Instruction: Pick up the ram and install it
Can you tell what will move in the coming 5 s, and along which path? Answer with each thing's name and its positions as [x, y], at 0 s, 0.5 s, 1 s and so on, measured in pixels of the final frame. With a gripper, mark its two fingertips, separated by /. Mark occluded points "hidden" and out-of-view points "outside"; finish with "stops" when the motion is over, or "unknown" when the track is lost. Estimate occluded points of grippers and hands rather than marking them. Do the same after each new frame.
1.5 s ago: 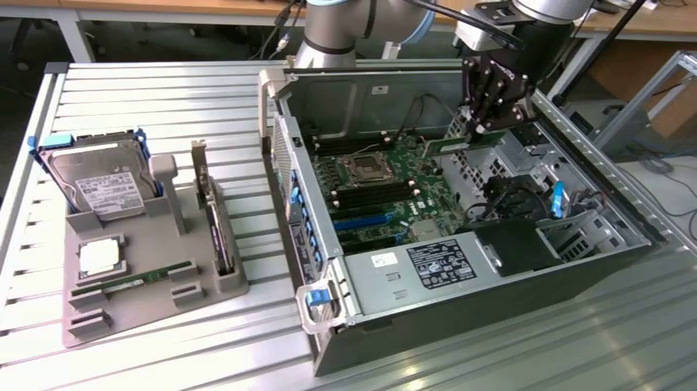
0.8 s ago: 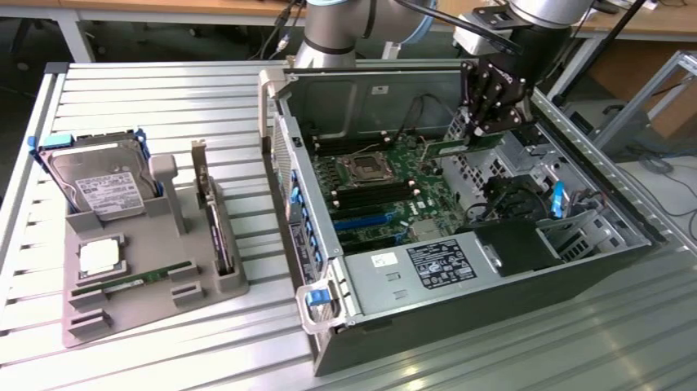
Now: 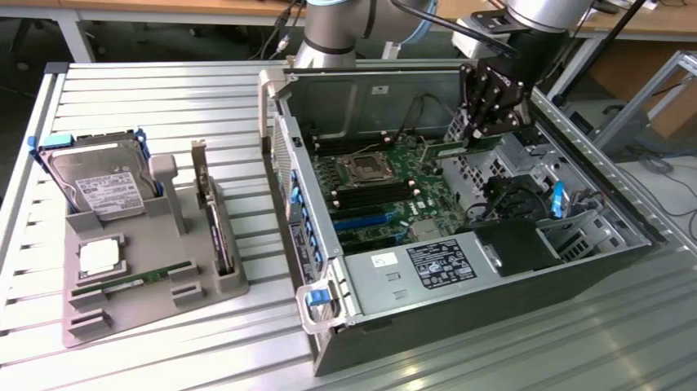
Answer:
green RAM stick: [463, 147] [462, 149] [460, 152] [459, 154] [458, 157] [457, 159] [455, 161] [454, 162] [452, 164] [450, 166] [447, 169]
gripper: [466, 141]/[467, 142] [465, 143]/[466, 144] [464, 146]/[464, 147] [462, 148]/[463, 149] [461, 151]/[461, 152] [459, 153]/[460, 154] [458, 155]/[459, 156] [457, 157]/[458, 158] [456, 159]/[457, 160] stops

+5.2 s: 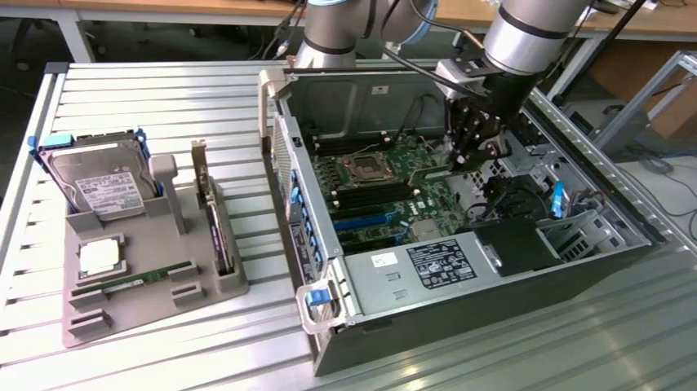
green RAM stick: [445, 171] [439, 174] [433, 176] [427, 178] [415, 181] [404, 185] [397, 186] [393, 185] [389, 182] stops
gripper: [452, 165]/[453, 166] [446, 167]/[447, 168] [440, 170]/[441, 171] [433, 171]/[434, 172] [424, 175]/[424, 176] [411, 178]/[411, 179] [403, 180]/[404, 181] [398, 179]/[398, 180] [395, 176]/[395, 177] [392, 176]/[393, 176] [389, 176]/[390, 177]

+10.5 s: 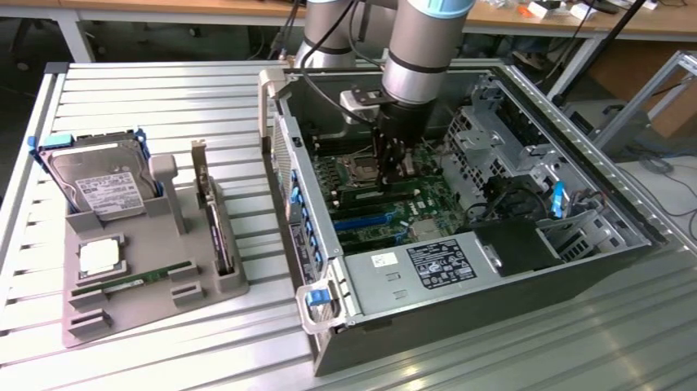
gripper: [380, 187]/[381, 188] [380, 187]/[380, 188] [378, 184]/[382, 191] [381, 180]/[381, 180] [393, 179]/[393, 179] [417, 177]/[417, 177] [434, 173]/[434, 173] [442, 157]/[442, 157] [442, 157]/[442, 157] [437, 160]/[437, 160] [427, 167]/[427, 167]

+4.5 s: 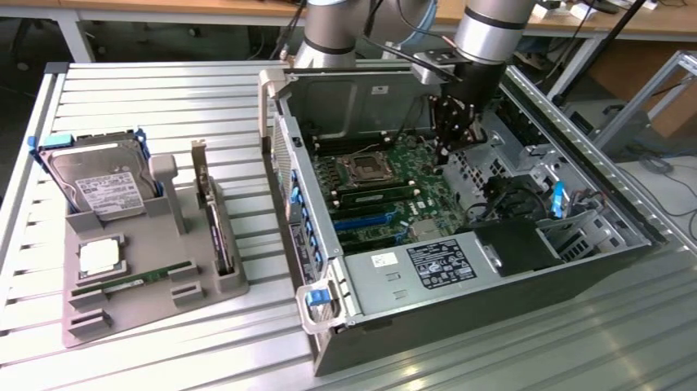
gripper: [437, 160]/[437, 160] [427, 167]/[427, 167] [419, 172]/[419, 172] [416, 174]/[416, 174] [414, 177]/[414, 178] [411, 181]/[411, 181] [410, 183]/[410, 183] [410, 184]/[410, 184] [410, 178]/[410, 178] [385, 181]/[385, 181] [371, 183]/[371, 184]

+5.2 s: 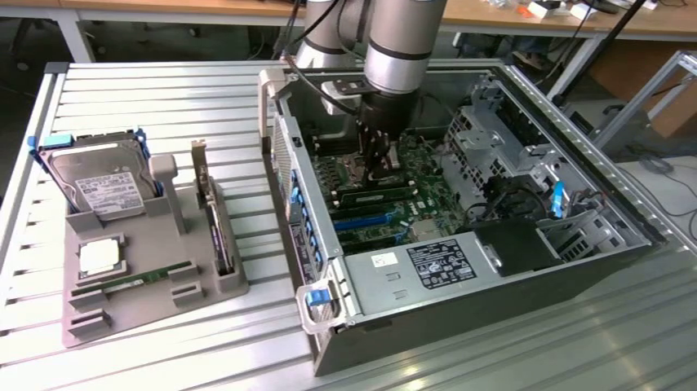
gripper: [368, 184]/[368, 185] [360, 188]/[360, 188] [355, 190]/[355, 190] [352, 193]/[352, 193] [351, 195]/[351, 195] [360, 184]/[360, 185] [386, 181]/[386, 181] [405, 178]/[405, 178] [438, 173]/[438, 173] [446, 160]/[446, 161] [460, 136]/[460, 136]

